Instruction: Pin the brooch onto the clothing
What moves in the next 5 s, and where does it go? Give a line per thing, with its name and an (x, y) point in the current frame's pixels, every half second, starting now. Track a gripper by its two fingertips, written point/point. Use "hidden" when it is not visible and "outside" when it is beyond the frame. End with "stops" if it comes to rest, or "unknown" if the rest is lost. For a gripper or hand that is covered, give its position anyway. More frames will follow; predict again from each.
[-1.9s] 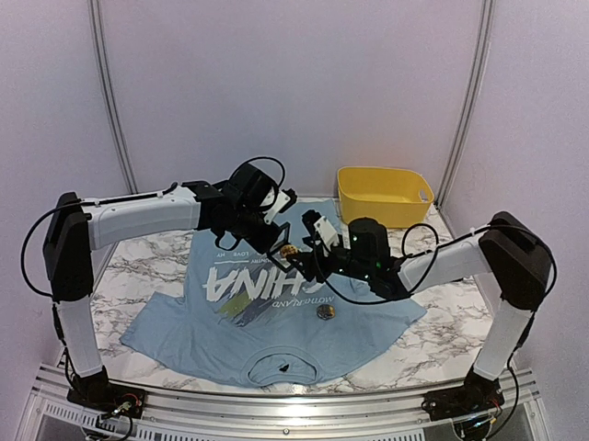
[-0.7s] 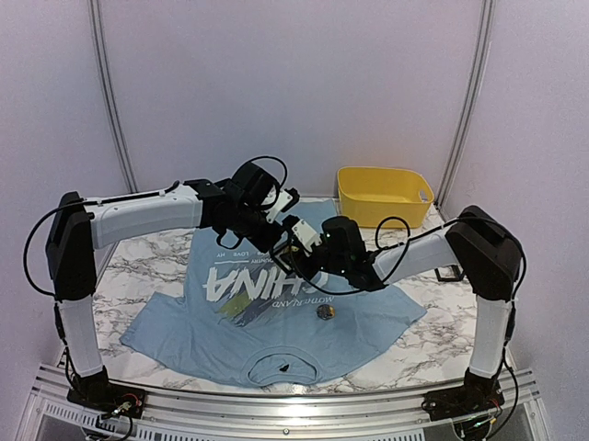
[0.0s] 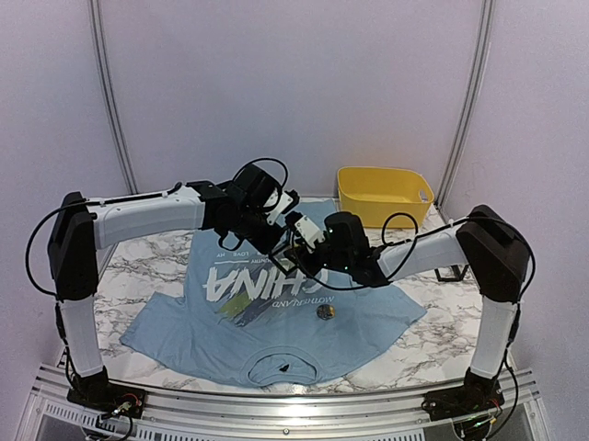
yellow round brooch: (291, 252) (296, 231) (297, 231) (297, 231) (294, 238) (291, 248) (289, 252) (291, 254) (285, 246) (279, 245) (277, 253)
black hinged display box: (283, 253) (215, 243) (153, 245) (154, 245) hidden hidden hidden hidden hidden hidden hidden
robot's left gripper: (274, 238)/(275, 239) (204, 230)/(206, 230) (142, 239)/(145, 239) (159, 197)/(189, 208) (266, 240)/(266, 276) (279, 243)/(276, 268) (284, 251)/(283, 263) (285, 260)/(285, 260) (280, 250)/(280, 250) (274, 246)/(274, 246) (270, 253)/(270, 253)
robot's right gripper: (287, 253)/(296, 245) (289, 235)/(299, 227) (291, 235)/(301, 227) (291, 233)/(299, 223) (290, 245)/(290, 231) (288, 261)/(287, 247) (284, 264)/(283, 250) (283, 270)/(282, 253) (298, 255)/(298, 218) (301, 256)/(300, 235) (281, 257)/(281, 256)

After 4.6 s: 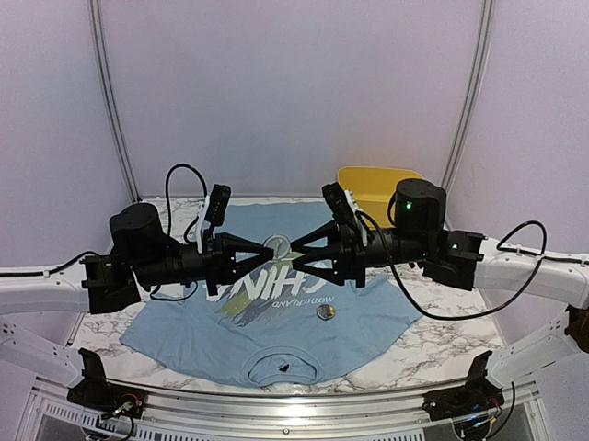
yellow round brooch: (277, 246) (277, 255) (276, 264) (277, 272) (278, 273) (278, 269) (276, 264) stops
robot's left gripper: (271, 253)/(271, 253) (270, 252)/(270, 252) (258, 250)/(260, 261) (270, 270)/(271, 272) (270, 275)/(271, 276) (271, 271)/(271, 271) (270, 267)/(270, 267) (270, 264)/(270, 265) (271, 273)/(271, 273) (269, 265)/(269, 265) (267, 264)/(267, 264)
robot's right gripper: (293, 265)/(293, 249) (280, 256)/(280, 255) (280, 264)/(280, 263) (284, 279)/(284, 279) (284, 281)/(284, 280) (278, 275)/(281, 257) (277, 267)/(278, 260) (275, 266)/(276, 264) (269, 280)/(269, 271) (287, 301)/(282, 265) (285, 265)/(286, 251)

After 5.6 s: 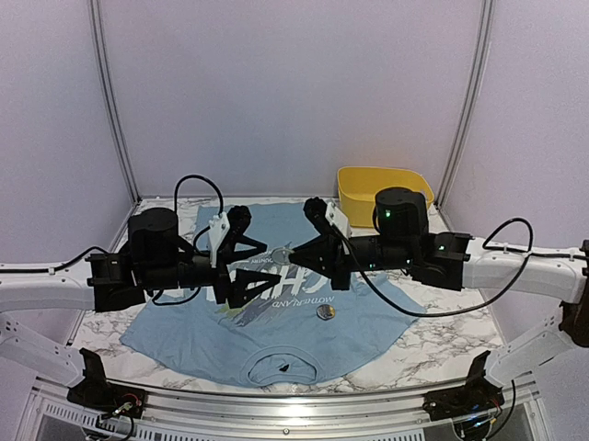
yellow round brooch: (282, 256) hidden (327, 279) hidden hidden hidden hidden (301, 309) (299, 313) stops
robot's left gripper: (265, 249)/(278, 278) (280, 314)/(288, 331) (292, 309)/(299, 327) (292, 326)/(292, 326) (291, 324)/(291, 325) (289, 321)/(291, 326) (293, 321)/(293, 321) (294, 319)/(294, 319) (294, 317)/(294, 317) (291, 313)/(294, 322) (291, 307)/(293, 316)
robot's right gripper: (292, 257)/(292, 256) (332, 282)/(333, 282) (333, 280)/(333, 280) (324, 289)/(324, 289) (314, 303)/(314, 303) (310, 305)/(310, 305) (308, 305)/(308, 305) (306, 311)/(306, 310) (306, 318)/(306, 317) stops

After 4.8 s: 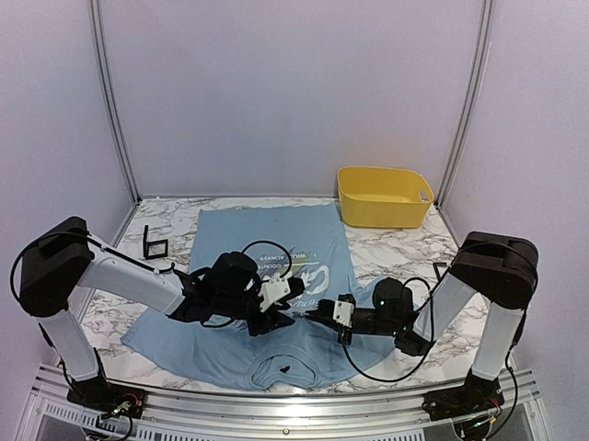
robot's left gripper: (288, 308)/(292, 322) (293, 314)/(293, 314) (294, 317)/(294, 317) (292, 319)/(292, 319) (292, 318)/(292, 318) (292, 317)/(292, 318) (292, 317)/(292, 317) (292, 316)/(292, 316) (291, 312)/(291, 312) (291, 312)/(291, 312) (291, 319)/(291, 322)
robot's right gripper: (307, 317)/(307, 317) (305, 316)/(305, 315) (305, 324)/(307, 311) (303, 329)/(305, 307) (298, 325)/(298, 313) (298, 324)/(298, 316) (298, 321)/(298, 314) (295, 317)/(295, 313) (295, 312)/(295, 311) (302, 313)/(303, 302) (310, 302)/(312, 286)

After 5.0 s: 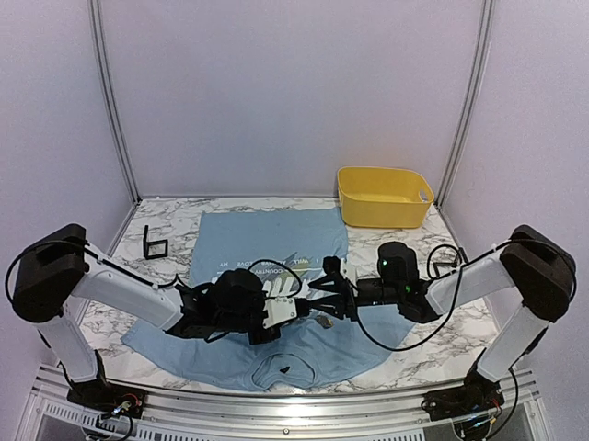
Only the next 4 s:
yellow round brooch: hidden (296, 333) (295, 327) (291, 315) (291, 315) (291, 315) (290, 322) stops
blue printed T-shirt: (271, 305) (271, 305) (271, 301) (270, 293) (270, 293) (270, 293) (268, 298) stops
dark round brooch: (324, 322) (324, 323) (323, 318) (322, 308) (322, 308) hidden hidden (321, 314) (321, 314)
robot's left gripper: (291, 319)/(291, 320) (279, 310)/(278, 352) (243, 242)/(256, 250) (231, 225)/(242, 231) (207, 215)/(224, 224) (196, 329)/(207, 334) (184, 364)/(194, 367) (157, 301)/(181, 300) (104, 250)/(135, 238)
robot's right gripper: (309, 303)/(311, 287) (328, 283)/(337, 270) (371, 291)/(371, 291) (386, 312)/(387, 312) (361, 283)/(361, 283) (316, 353)/(316, 353) (322, 367)/(322, 367) (345, 276)/(360, 273) (432, 217)/(464, 224)

